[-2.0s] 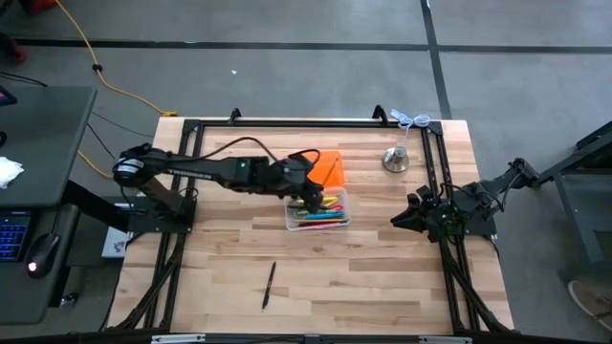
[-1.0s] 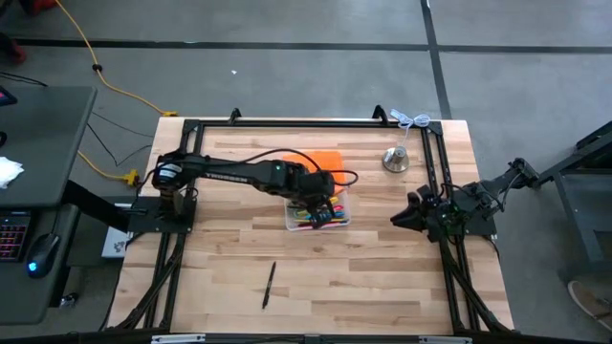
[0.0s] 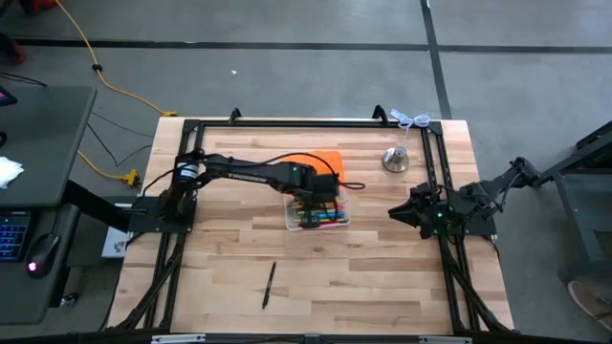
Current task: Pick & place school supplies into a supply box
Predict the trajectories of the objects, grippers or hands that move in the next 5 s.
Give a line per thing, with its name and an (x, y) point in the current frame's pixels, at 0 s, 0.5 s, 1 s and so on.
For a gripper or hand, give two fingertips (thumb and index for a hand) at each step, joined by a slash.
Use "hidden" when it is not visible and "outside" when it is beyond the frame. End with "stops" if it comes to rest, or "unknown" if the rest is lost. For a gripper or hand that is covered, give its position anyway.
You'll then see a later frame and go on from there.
robot's left gripper: (318, 204)/(318, 205) (317, 205)/(317, 206) (318, 208)/(318, 209) (317, 208)/(317, 210) (317, 205)/(317, 212) (312, 197)/(313, 205) (289, 222)/(294, 230) (279, 255)/(286, 263) (272, 276)/(281, 281) (268, 278)/(276, 283) (263, 279)/(271, 283)

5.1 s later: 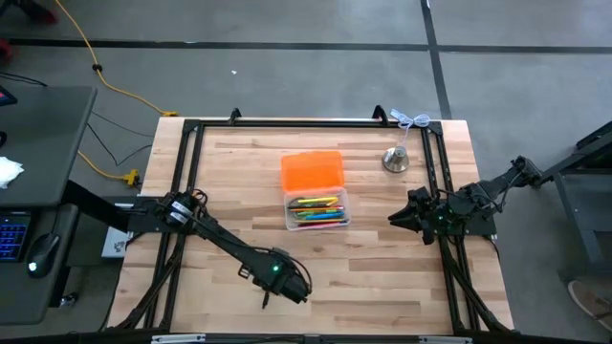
black pen: (269, 285) (271, 286) (271, 286) (271, 286) (272, 287) (275, 289) (277, 280) (282, 248) (279, 211) (278, 200) (289, 202)
robot's left gripper: (266, 280)/(273, 284) (269, 283)/(275, 286) (272, 282)/(274, 283) (272, 282)/(274, 282) (275, 284)/(276, 284) (279, 289)/(280, 290) (279, 278)/(280, 279) (285, 243)/(286, 244) (280, 203)/(281, 204) (276, 196)/(278, 197) (288, 197)/(289, 198)

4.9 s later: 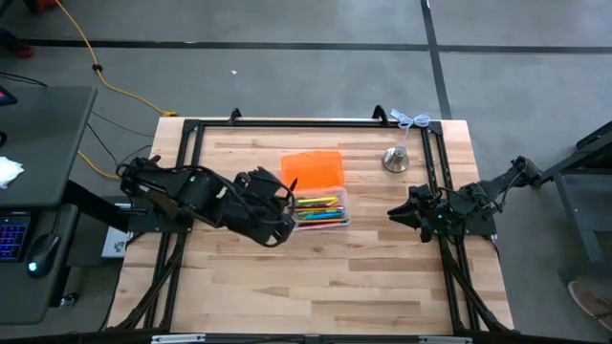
black pen: (286, 202) (299, 202) (311, 204) (318, 208) (329, 211) (334, 210) (322, 202) (306, 193) (309, 184) (312, 182) (313, 192)
robot's left gripper: (286, 198)/(287, 199) (299, 197)/(300, 198) (313, 197)/(314, 199) (317, 204)/(318, 206) (330, 210)/(331, 212) (336, 208)/(337, 209) (327, 199)/(328, 200) (308, 191)/(308, 192) (311, 182)/(312, 184) (312, 181)/(312, 183) (316, 194)/(316, 196)
robot's right gripper: (389, 218)/(388, 214) (389, 217)/(388, 214) (389, 218)/(388, 215) (389, 218)/(388, 215) (390, 220)/(389, 217) (390, 221)/(389, 217) (389, 219)/(388, 215) (388, 210)/(388, 207) (388, 206)/(388, 203) stops

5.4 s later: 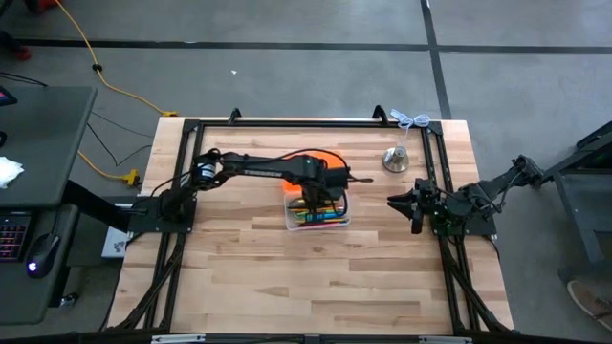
robot's left gripper: (316, 204)/(316, 206) (317, 208)/(317, 210) (319, 210)/(319, 212) (319, 207)/(319, 214) (320, 195)/(321, 208) (313, 179)/(314, 192) (304, 169)/(306, 183) (306, 168)/(308, 183) (301, 156)/(303, 171) (282, 167)/(284, 181) (258, 173)/(260, 186)

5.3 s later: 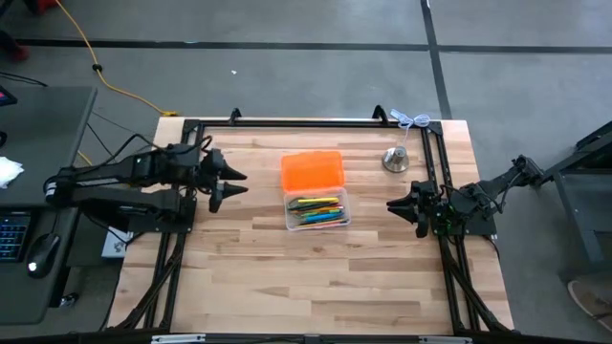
robot's left gripper: (248, 176)/(249, 188) (243, 181)/(244, 192) (243, 187)/(244, 197) stops

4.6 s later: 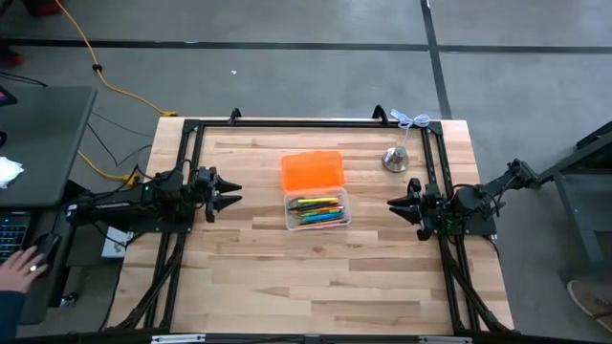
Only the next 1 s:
human hand: (6, 264)/(22, 250) (13, 261)/(29, 246) (20, 258)/(35, 243)

